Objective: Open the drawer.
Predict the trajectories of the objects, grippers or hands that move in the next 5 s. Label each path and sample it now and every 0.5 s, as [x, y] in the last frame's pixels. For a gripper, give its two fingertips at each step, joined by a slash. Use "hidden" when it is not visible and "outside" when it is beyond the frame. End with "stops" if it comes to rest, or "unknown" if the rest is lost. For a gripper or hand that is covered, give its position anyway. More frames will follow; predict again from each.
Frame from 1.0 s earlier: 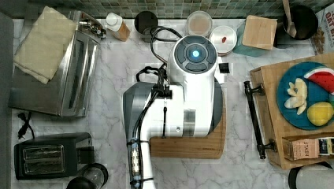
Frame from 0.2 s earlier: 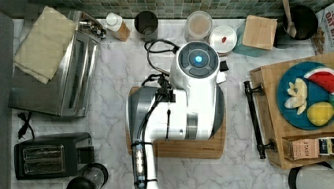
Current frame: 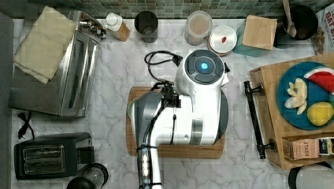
wooden drawer with black handle: [297, 114] [297, 114] [297, 114] [297, 114] [297, 114] [297, 114] [297, 114] [297, 114] [287, 116] [265, 120] [252, 122]
gripper: [199, 103]/[174, 95] [227, 101]/[201, 104] [259, 99]/[233, 102] [264, 105]/[239, 108] [265, 101]/[242, 108] [263, 113]/[242, 118] [259, 116]/[238, 119] [257, 117]/[236, 120] [245, 119]/[224, 120] [224, 121]/[203, 123] [209, 123]/[188, 124]

